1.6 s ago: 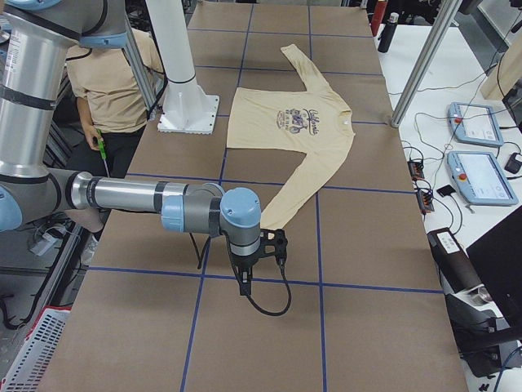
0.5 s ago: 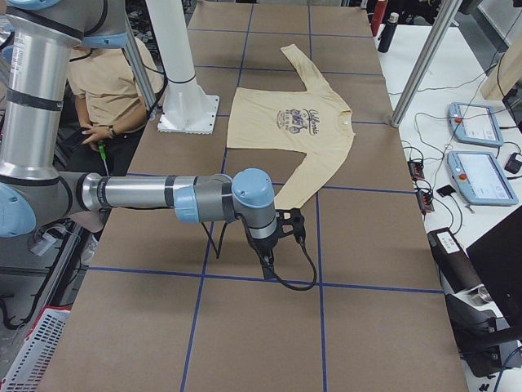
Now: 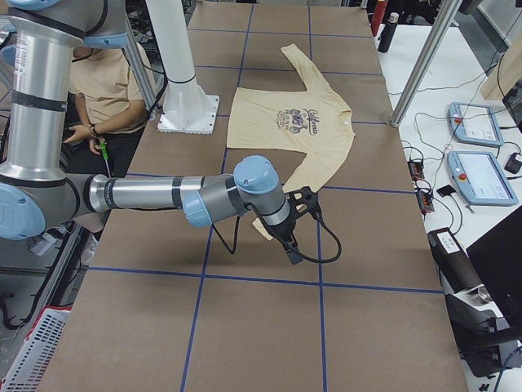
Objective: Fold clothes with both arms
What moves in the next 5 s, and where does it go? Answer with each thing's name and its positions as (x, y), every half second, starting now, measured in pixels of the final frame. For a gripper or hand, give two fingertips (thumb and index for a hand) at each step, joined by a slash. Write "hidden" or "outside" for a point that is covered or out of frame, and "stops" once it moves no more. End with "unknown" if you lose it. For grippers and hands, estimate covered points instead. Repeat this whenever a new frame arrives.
robot's right gripper: (287, 233)/(298, 259) (289, 227)/(301, 252) (293, 202)/(300, 226) (290, 200)/(292, 222) (283, 213)/(285, 233) (272, 224)/(274, 239) (269, 227)/(271, 240) (270, 228)/(271, 239) (269, 230)/(271, 240) (269, 232)/(270, 239) (271, 229)/(271, 230)

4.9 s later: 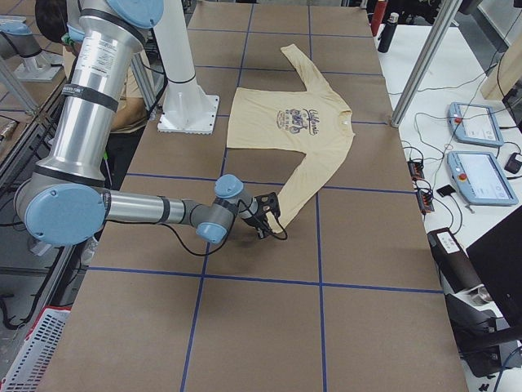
yellow long-sleeve shirt: (296, 131) (295, 128) (295, 124) (294, 121) (294, 117) stops
robot's left gripper: outside outside outside outside outside outside outside outside outside (306, 7)/(299, 14) (298, 21)/(292, 29)
robot's right gripper: (271, 233)/(271, 233) (280, 206)/(280, 206) (309, 145)/(309, 145) (320, 102)/(320, 102) (323, 81)/(323, 81) (325, 66)/(325, 67) (322, 64)/(322, 65) (322, 53)/(320, 62) (326, 53)/(324, 64) (322, 91)/(324, 105) (303, 144)/(309, 162)

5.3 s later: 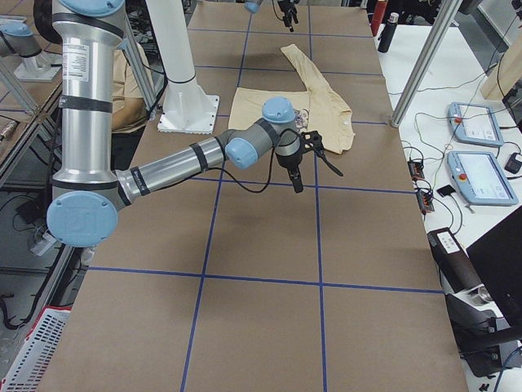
robot's left gripper: (297, 25)/(292, 33) (296, 36)/(293, 42) (296, 43)/(295, 46) (296, 44)/(296, 46) (296, 44)/(295, 46) (295, 44)/(294, 47) (295, 46)/(293, 49) stops
robot's right gripper: (293, 169)/(300, 189) (287, 188)/(292, 209) stops

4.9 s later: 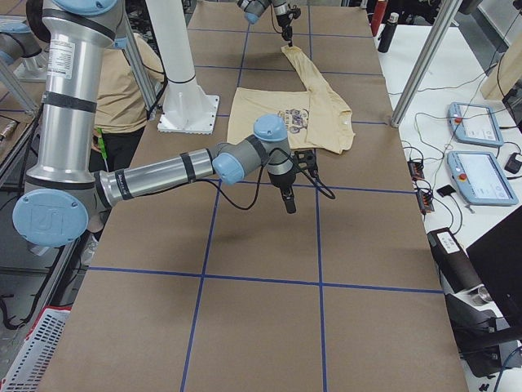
robot's left gripper: (291, 48)/(291, 48) (294, 41)/(294, 42) (304, 43)/(304, 43) (317, 69)/(317, 69) (320, 99)/(320, 99) (316, 120)/(316, 120) (315, 125)/(315, 125) (317, 123)/(318, 126) (318, 114)/(319, 116) (296, 79)/(296, 85) (273, 72)/(270, 78)
robot's right gripper: (287, 191)/(292, 212) (287, 191)/(292, 212) (287, 191)/(293, 212) (287, 191)/(293, 212) (287, 191)/(293, 212) (288, 191)/(293, 212) (288, 190)/(293, 211) (288, 190)/(293, 211) (290, 185)/(294, 207) (284, 154)/(285, 174) (260, 134)/(258, 152)

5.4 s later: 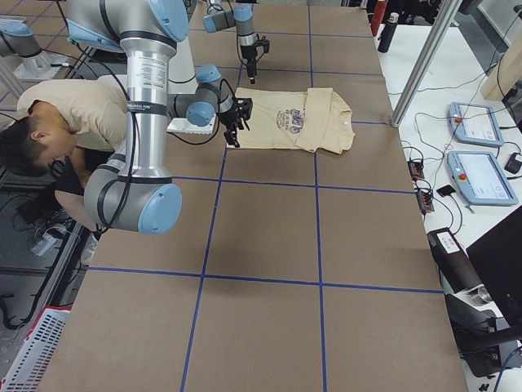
green-handled grabber stick: hidden hidden (95, 216) (95, 216) (95, 218) (93, 227) (90, 237) (87, 247) stops
hand on the left: (90, 184)/(86, 189) outside outside outside outside outside outside (79, 223)/(76, 229) (80, 222)/(77, 228) (82, 220)/(78, 227) (84, 218)/(79, 225)
hand on the right: outside outside (94, 219)/(99, 227) (93, 219)/(99, 227) (93, 218)/(99, 226) outside outside (79, 240)/(89, 250) stops
robot's left gripper: (255, 77)/(253, 85) (244, 83)/(242, 90) (242, 87)/(240, 93) (241, 89)/(240, 94) (241, 92)/(241, 92) stops
robot's right gripper: (242, 131)/(239, 147) (237, 128)/(233, 144) (238, 122)/(234, 137) (238, 123)/(234, 138) (238, 124)/(234, 139) (238, 129)/(234, 144) (232, 137)/(229, 148) (227, 145)/(225, 150) stops

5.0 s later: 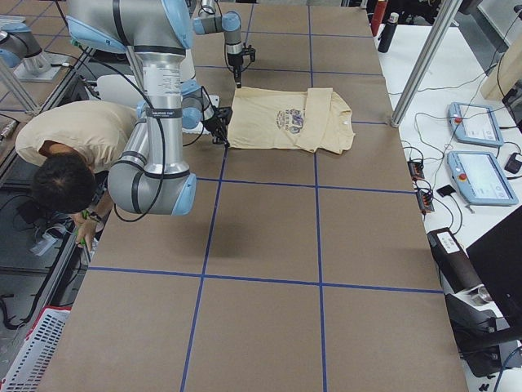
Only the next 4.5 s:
yellow long-sleeve shirt: (290, 120) (279, 115) (268, 110) (262, 107) (266, 110) (271, 112) (275, 114) (278, 115) stops
green-handled grabber stick: (86, 248) (88, 244) (90, 240) (91, 236) (91, 232) (91, 228) (90, 231) stops
hand on the left: (84, 218)/(79, 225) (87, 209)/(82, 217) (89, 201)/(85, 208) (93, 191)/(88, 198) (98, 178)/(93, 186) (104, 165)/(99, 173) stops
hand on the right: (78, 240)/(89, 250) (82, 230)/(91, 239) (86, 219)/(93, 229) (89, 207)/(95, 217) (93, 191)/(98, 202) (97, 176)/(101, 187) stops
robot's left gripper: (239, 89)/(239, 89) (239, 88)/(239, 88) (231, 70)/(231, 70) (214, 48)/(214, 48) (233, 63)/(233, 63) (259, 65)/(259, 65) (276, 60)/(276, 60) (290, 73)/(290, 73) (296, 81)/(296, 81) (299, 80)/(299, 80)
robot's right gripper: (228, 146)/(228, 147) (231, 141)/(231, 141) (227, 122)/(227, 123) (205, 104)/(205, 104) (235, 112)/(235, 112) (269, 111)/(269, 111) (283, 110)/(283, 110) (295, 121)/(295, 121) (302, 129)/(302, 129) (305, 129)/(305, 129)

